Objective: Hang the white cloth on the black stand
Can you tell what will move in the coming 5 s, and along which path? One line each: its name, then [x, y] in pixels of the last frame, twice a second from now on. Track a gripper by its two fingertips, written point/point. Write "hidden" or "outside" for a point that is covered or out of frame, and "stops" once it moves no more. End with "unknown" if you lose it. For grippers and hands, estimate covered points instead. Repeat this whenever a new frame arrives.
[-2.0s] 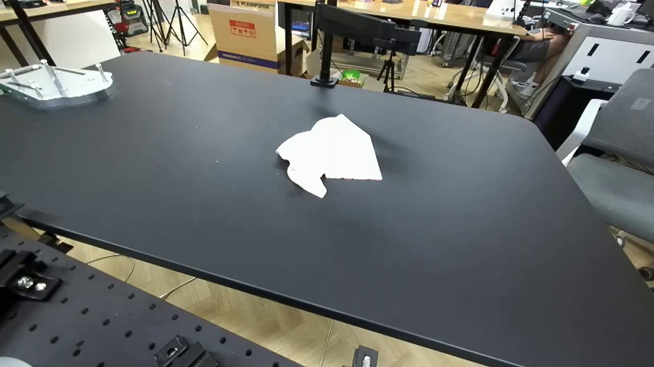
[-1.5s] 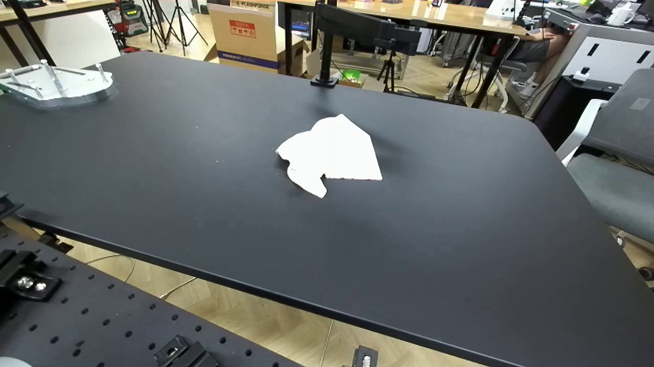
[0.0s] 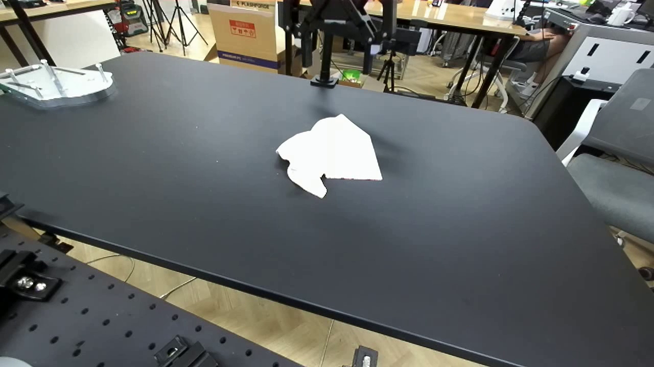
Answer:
white cloth: [330, 154] [330, 154] [330, 155] [330, 156] [330, 158] [342, 111] [355, 64] [369, 33] [387, 33] [397, 32] [391, 29]
gripper: [365, 73]/[311, 68] [359, 126]/[310, 122] [338, 139]/[296, 133] [328, 143]/[305, 139] [317, 147]/[316, 147] [304, 108]/[302, 108] [321, 12]/[319, 12] outside outside outside outside

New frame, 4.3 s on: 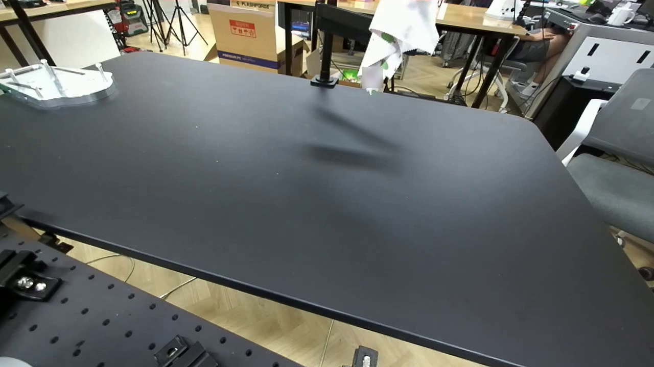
white cloth: [399, 33] [393, 30] [387, 27] [382, 31] [375, 40] [369, 49] [363, 81] [356, 119] [354, 131] stops
gripper: outside outside outside outside [367, 10]/[366, 10] [370, 18]/[358, 20] outside/[342, 3] outside outside [348, 20]/[305, 29] [332, 53]/[288, 61]

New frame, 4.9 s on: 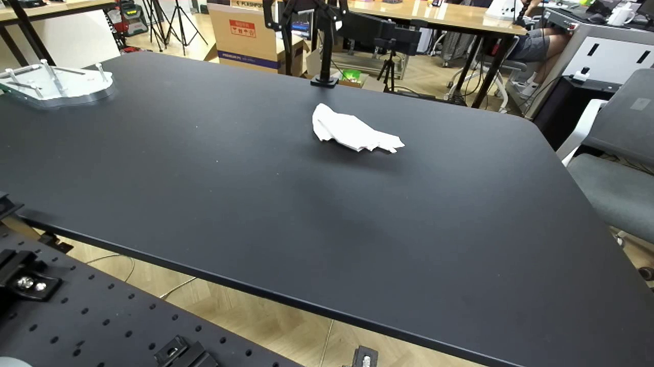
white cloth: [354, 131] [354, 131] [354, 131] [354, 131] [354, 131] [354, 131] [353, 131] [352, 131] [331, 126] [310, 99] [313, 52]
gripper: [334, 47]/[290, 55] [334, 52]/[291, 60] [337, 66]/[298, 77] [335, 103]/[296, 112] [353, 121]/[311, 129] [360, 118]/[321, 127] [359, 127]/[328, 133] [343, 130]/[332, 132] [312, 126]/[312, 126] [304, 85]/[304, 85] outside

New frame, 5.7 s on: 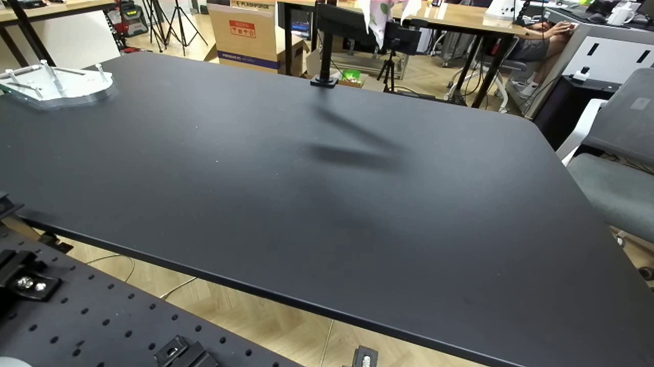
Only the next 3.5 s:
white cloth: [386, 6] [384, 12] [382, 18] [382, 22] [380, 25] [379, 29] [375, 33] [371, 42]
gripper: outside outside outside outside [400, 8]/[399, 8] [394, 22]/[393, 22] [393, 17]/[384, 19] outside

